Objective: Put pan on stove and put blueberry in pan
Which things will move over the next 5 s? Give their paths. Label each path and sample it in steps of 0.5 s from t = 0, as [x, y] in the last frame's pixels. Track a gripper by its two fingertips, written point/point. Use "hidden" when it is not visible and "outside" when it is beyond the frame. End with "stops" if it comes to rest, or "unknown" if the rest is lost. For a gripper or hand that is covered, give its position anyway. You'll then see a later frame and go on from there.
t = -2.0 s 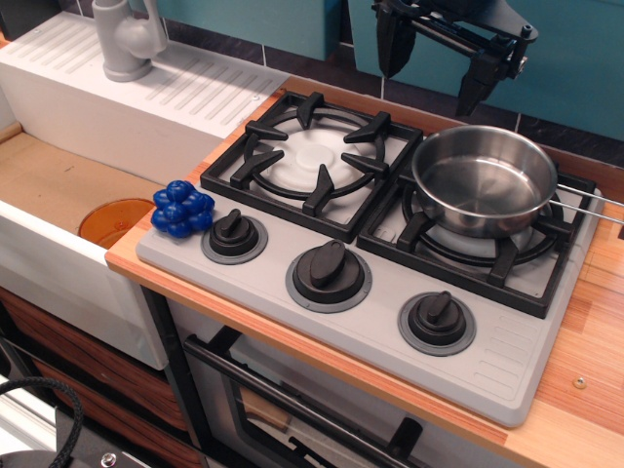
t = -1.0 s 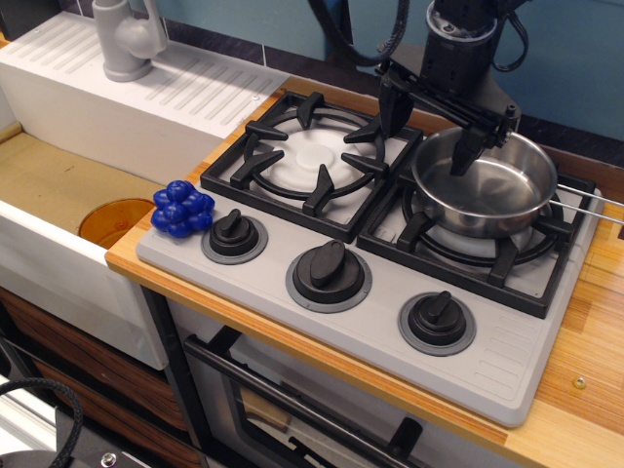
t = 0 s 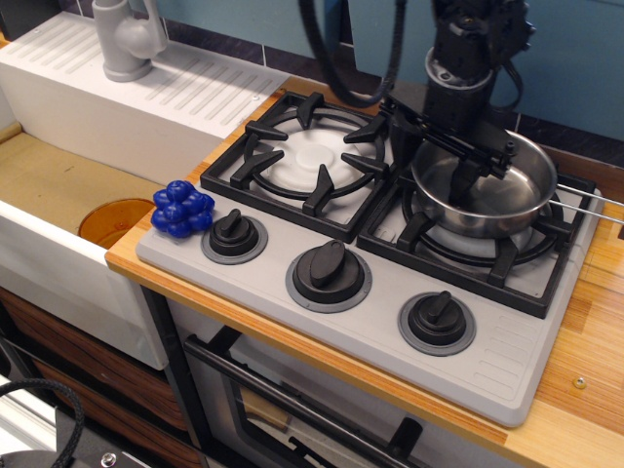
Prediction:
small steel pan with wire handle: [486, 181] [485, 189] [477, 181] [437, 129] [397, 76] [358, 43] [323, 87] [313, 115] [301, 125] stops
black robot gripper: [401, 168]/[455, 204] [405, 169]/[425, 183] [409, 142]/[425, 152] [369, 92]/[384, 99] [328, 41]/[343, 46] [290, 9]/[305, 13] [265, 56]/[279, 64] [254, 80]/[271, 92] [244, 81]/[278, 104] [243, 40]/[292, 73] [248, 30]/[298, 67]

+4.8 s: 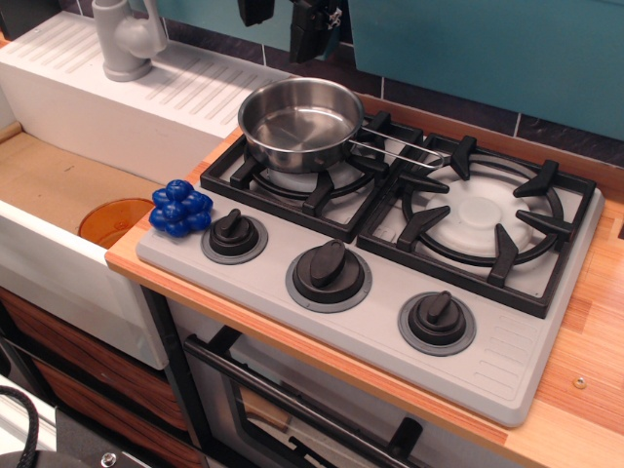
black robot gripper: [248, 26]/[297, 63] [248, 36]/[298, 73] [196, 60]/[249, 101] [142, 93]/[197, 138] [135, 136]/[190, 182] [134, 165]/[188, 209] [134, 193]/[185, 237] [137, 205]/[184, 243] [144, 211]/[182, 241] [145, 214]/[179, 240] [139, 211]/[175, 238]

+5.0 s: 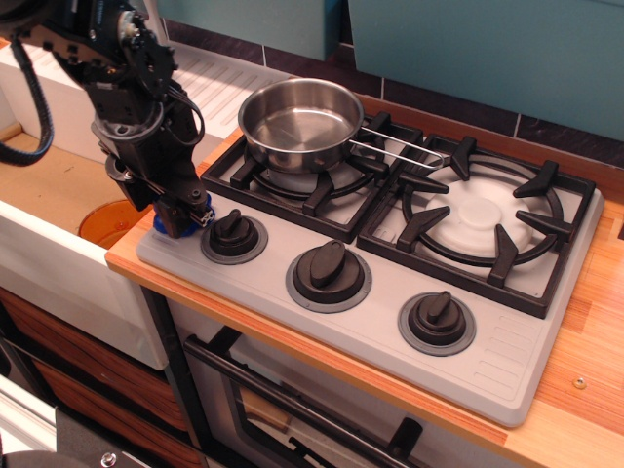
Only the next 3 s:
blue toy blueberry cluster: [182, 209] [176, 131] [202, 81] [248, 54] [285, 54] [298, 116] [311, 126]
black robot gripper: [139, 211]/[175, 238] [129, 124]/[169, 156] [157, 73]/[198, 104] [207, 45]/[247, 76] [246, 49]/[284, 78] [247, 42]/[300, 82] [241, 49]/[298, 91]

